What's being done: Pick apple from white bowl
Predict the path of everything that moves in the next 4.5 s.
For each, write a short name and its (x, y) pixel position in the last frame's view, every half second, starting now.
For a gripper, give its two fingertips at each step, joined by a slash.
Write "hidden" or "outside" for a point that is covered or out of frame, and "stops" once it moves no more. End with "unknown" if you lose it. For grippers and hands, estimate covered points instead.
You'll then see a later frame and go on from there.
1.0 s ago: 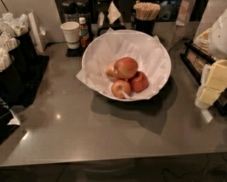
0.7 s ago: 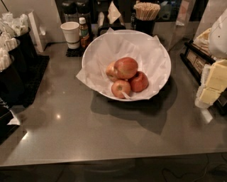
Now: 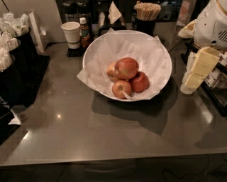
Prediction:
large red apple: (126, 68) (126, 68) (126, 68) (126, 68) (126, 68) (126, 68) (125, 68) (125, 68) (125, 67) (134, 69)
robot gripper with yellow fingers: (186, 92)/(180, 34) (170, 84)/(163, 34) (153, 76)/(145, 34) (146, 80)/(138, 41) (137, 83)/(131, 49) (130, 83)/(126, 54) (125, 80)/(124, 59) (125, 80)/(124, 60) (124, 80)/(124, 59) (133, 85)/(132, 60)

